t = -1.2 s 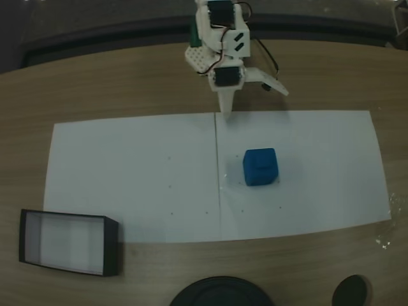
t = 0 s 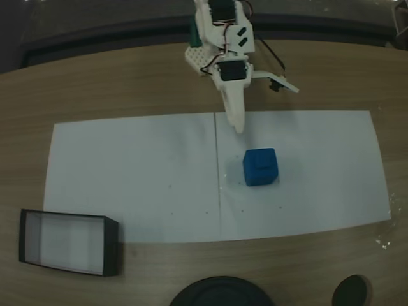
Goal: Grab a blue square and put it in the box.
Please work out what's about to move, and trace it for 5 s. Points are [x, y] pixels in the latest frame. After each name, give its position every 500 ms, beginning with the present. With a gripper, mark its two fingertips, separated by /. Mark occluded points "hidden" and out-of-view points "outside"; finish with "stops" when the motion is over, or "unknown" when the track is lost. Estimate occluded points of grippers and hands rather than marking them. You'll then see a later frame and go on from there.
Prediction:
blue cube: [261, 167] [261, 167] [261, 167] [261, 167] [259, 167] [184, 179] [62, 198] [56, 223] [57, 238] [52, 247] [47, 244]
white robot gripper: [240, 133]/[238, 129] [250, 155]/[247, 140] [261, 177]/[255, 151] [265, 190]/[259, 155] [258, 189]/[256, 158] [175, 193]/[187, 171] [44, 207]/[74, 189] [38, 229]/[67, 210] [48, 232]/[67, 218] [72, 219]/[81, 210] [173, 162]/[175, 157]

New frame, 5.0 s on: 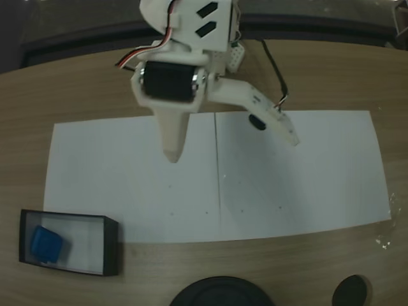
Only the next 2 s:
white robot gripper: [173, 162]/[175, 157] [242, 70]/[241, 67] [244, 79]/[243, 76] [242, 110]/[241, 107] [240, 132]/[239, 128]

